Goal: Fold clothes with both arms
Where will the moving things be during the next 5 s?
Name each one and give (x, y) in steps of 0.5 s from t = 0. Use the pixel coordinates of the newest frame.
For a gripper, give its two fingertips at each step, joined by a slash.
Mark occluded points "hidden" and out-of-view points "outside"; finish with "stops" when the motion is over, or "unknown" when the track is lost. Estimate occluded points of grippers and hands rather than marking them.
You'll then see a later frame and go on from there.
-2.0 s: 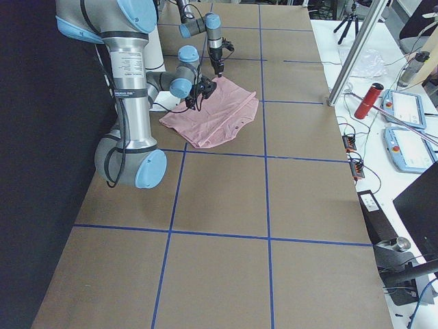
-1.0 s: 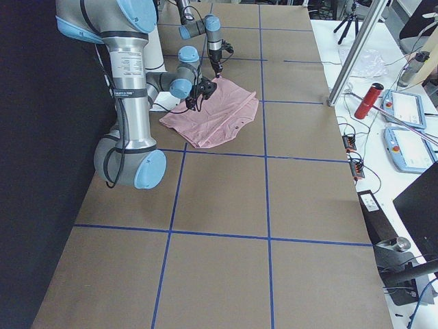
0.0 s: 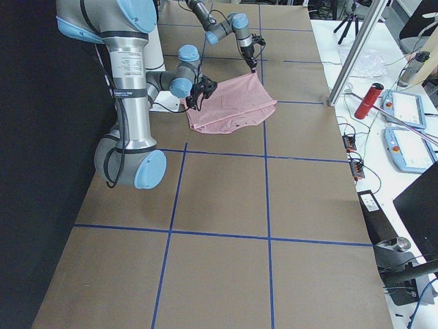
pink shirt: (231, 105) (246, 99) stops
robot's left gripper: (255, 74)/(255, 74) (283, 74)/(284, 74) (283, 69)/(287, 70) (277, 66)/(280, 66) stops
robot's right gripper: (205, 97)/(195, 109) (207, 94)/(197, 107) (209, 94)/(199, 106) (209, 96)/(199, 107) (208, 101)/(200, 109) (209, 104)/(202, 111) (209, 105)/(203, 111) (209, 105)/(203, 112) (208, 106)/(204, 111) (208, 107)/(205, 110) (206, 108)/(206, 108)

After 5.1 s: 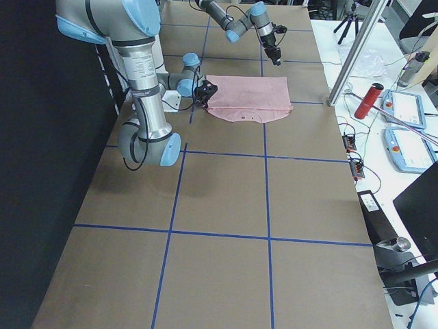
pink shirt: (248, 98) (248, 98) (248, 98) (248, 98) (248, 98) (248, 98) (244, 98) (238, 98) (229, 97) (235, 99) (241, 101)
robot's left gripper: (276, 66)/(279, 66) (265, 62)/(268, 62) (231, 67)/(235, 67) (213, 73)/(218, 76) (208, 75)/(212, 78) (206, 75)/(210, 79) (207, 77)/(208, 78) (206, 71)/(206, 71) (202, 56)/(202, 56) (221, 58)/(221, 58) (242, 64)/(242, 64)
robot's right gripper: (207, 108)/(206, 108) (206, 105)/(206, 105) (205, 103)/(204, 103) (204, 103)/(204, 103) (204, 103)/(204, 103) (204, 103)/(204, 103) (204, 103)/(204, 103) (199, 102)/(199, 102) (193, 88)/(193, 88) (220, 86)/(220, 87) (245, 92)/(245, 93)

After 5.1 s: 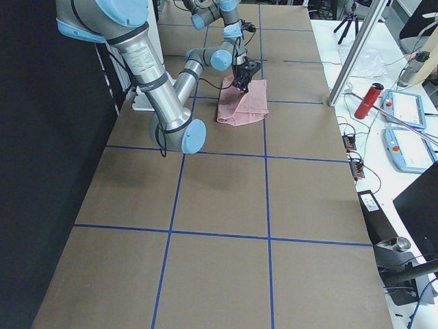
robot's left gripper: (243, 65)/(244, 65) (250, 69)/(250, 69) (269, 73)/(270, 74) (270, 65)/(275, 69) (266, 49)/(267, 54) (258, 12)/(256, 17) outside outside outside stops
robot's right gripper: (247, 93)/(246, 93) (256, 97)/(256, 97) (272, 110)/(270, 112) (281, 109)/(274, 119) (285, 137)/(281, 152) (282, 175)/(283, 196) (250, 199)/(251, 222) (242, 192)/(243, 215) (240, 185)/(240, 208) (243, 182)/(243, 204) (244, 181)/(244, 204)

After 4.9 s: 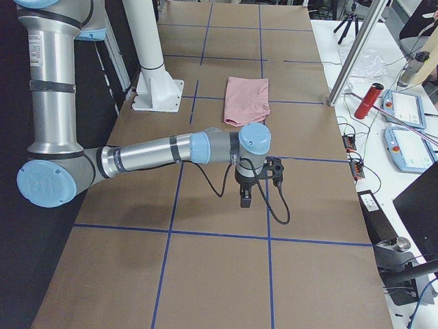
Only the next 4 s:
robot's right gripper: (243, 181)/(244, 204) (245, 181)/(245, 203) (245, 180)/(246, 203) (244, 181)/(245, 203) (246, 182)/(248, 204) (250, 179)/(252, 201) (253, 174)/(256, 196) (254, 173)/(257, 195) (254, 170)/(257, 192)

